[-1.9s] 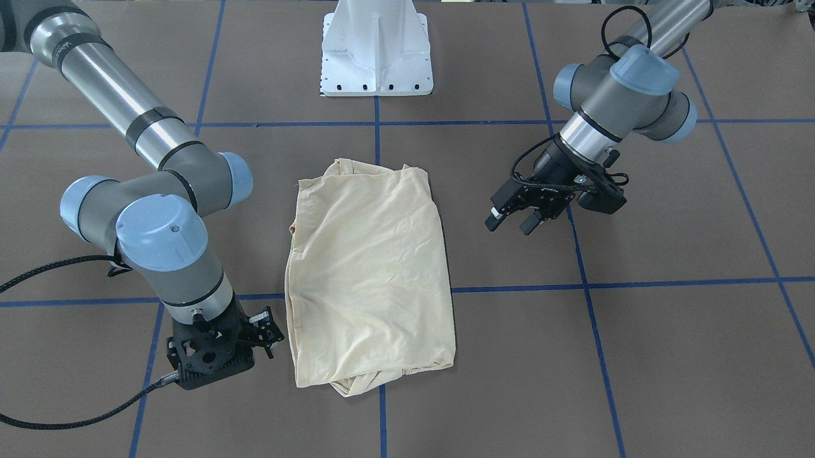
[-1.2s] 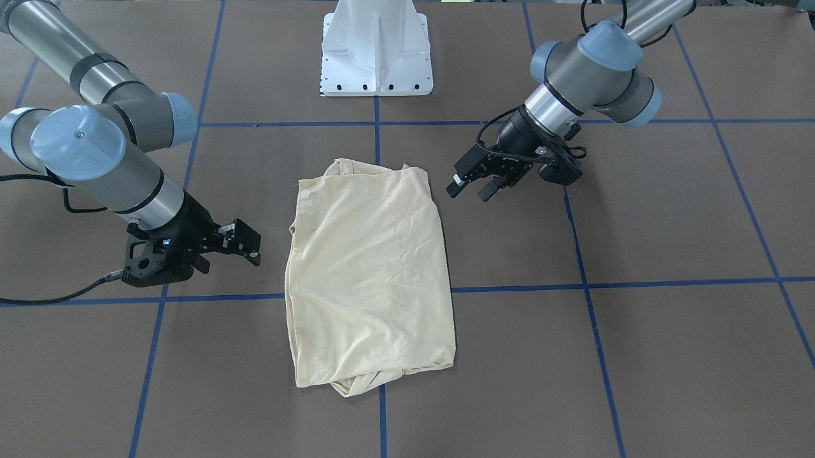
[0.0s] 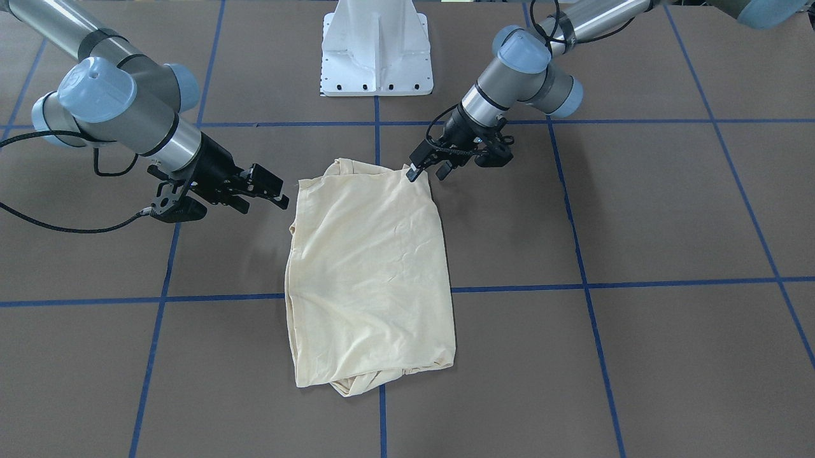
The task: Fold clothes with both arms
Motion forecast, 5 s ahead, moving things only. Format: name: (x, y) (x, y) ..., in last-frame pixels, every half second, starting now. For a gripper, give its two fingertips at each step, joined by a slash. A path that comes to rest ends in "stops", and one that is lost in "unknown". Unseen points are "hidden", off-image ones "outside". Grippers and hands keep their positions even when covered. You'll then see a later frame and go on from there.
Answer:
robot's left gripper: (437, 179)/(409, 180) (431, 182)/(407, 183) (424, 184)/(408, 185) stops
robot's right gripper: (286, 206)/(250, 210) (286, 204)/(250, 209) (284, 205)/(248, 209) (284, 201)/(248, 206) (314, 185)/(280, 187) (345, 178)/(311, 175) (350, 177)/(316, 172) (351, 177)/(315, 168) (353, 186)/(316, 176) (348, 189)/(311, 177) (346, 188)/(311, 177)

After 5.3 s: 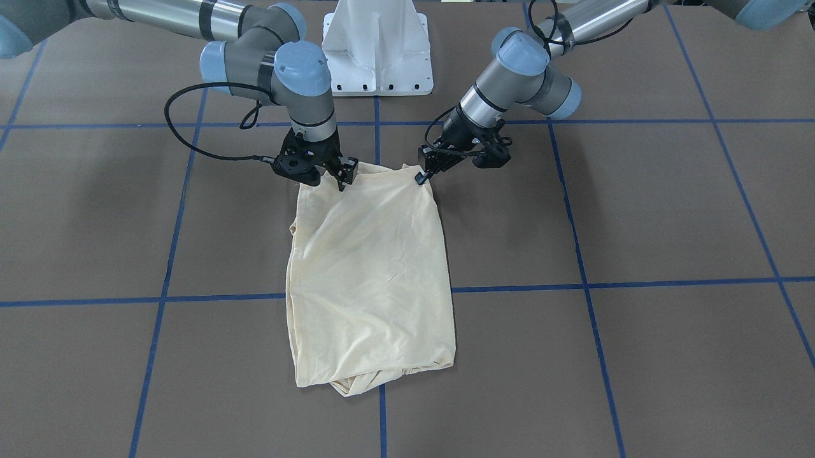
cream folded shirt: (369, 277) (369, 276) (367, 267) (364, 252) (361, 236) (364, 211) (365, 201) (365, 211) (366, 231) (367, 240) (368, 242)
robot's left gripper: (419, 183)/(418, 183) (419, 184)/(418, 184) (419, 184)/(418, 184) (416, 180)/(416, 180) (410, 144)/(410, 144) (410, 110)/(410, 110) (405, 105)/(405, 105) (413, 135)/(412, 135) (420, 191)/(419, 191) (434, 216)/(433, 216) (425, 235)/(421, 235)
robot's right gripper: (344, 188)/(312, 178) (338, 188)/(318, 181) (330, 184)/(328, 183) (324, 173)/(322, 172) (330, 143)/(327, 142) (324, 114)/(321, 113) (329, 123)/(326, 122) (317, 152)/(314, 151) (317, 195)/(314, 195) (328, 246)/(325, 246) (330, 258)/(323, 256)

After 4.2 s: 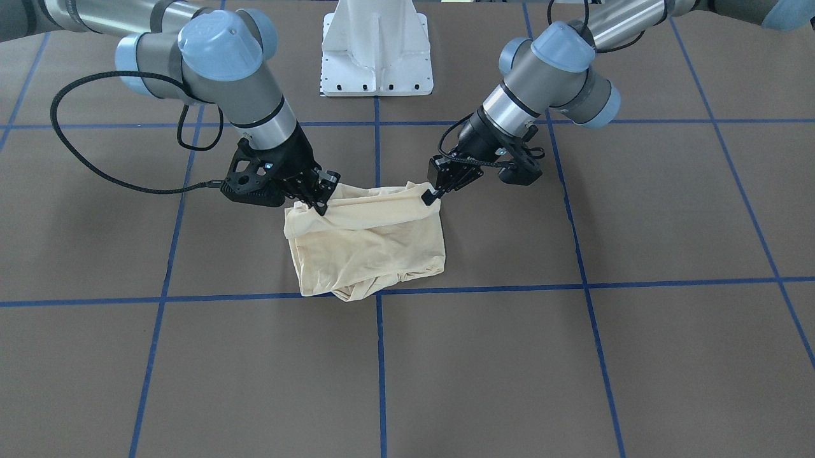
robot's left gripper: (426, 203)/(425, 203) (433, 221)/(432, 222) (429, 237)/(415, 240) (466, 242)/(438, 251) (485, 227)/(458, 234) (493, 218)/(466, 223) (496, 217)/(470, 223) (499, 219)/(473, 226) (500, 219)/(474, 226) (500, 219)/(473, 225) (535, 220)/(505, 219)
robot's right gripper: (323, 213)/(320, 213) (328, 253)/(325, 253) (335, 261)/(319, 258) (341, 270)/(297, 261) (361, 227)/(317, 221) (376, 198)/(331, 200) (384, 214)/(340, 219) (392, 242)/(347, 247) (390, 280)/(344, 284) (376, 307)/(326, 312) (350, 320)/(296, 324)

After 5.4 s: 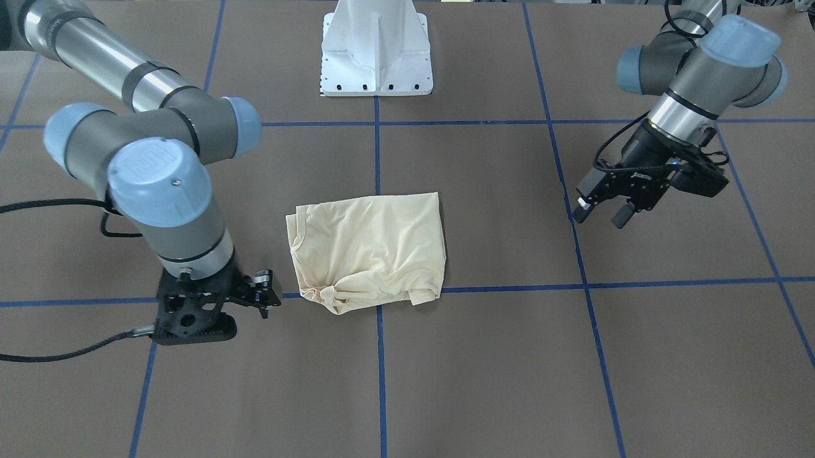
robot's left gripper: (613, 226)/(576, 220) (752, 249)/(699, 240) outside/(811, 246) outside outside outside outside stops
robot's right gripper: (264, 314)/(205, 319) (96, 302)/(26, 311) outside outside outside outside outside outside outside stops

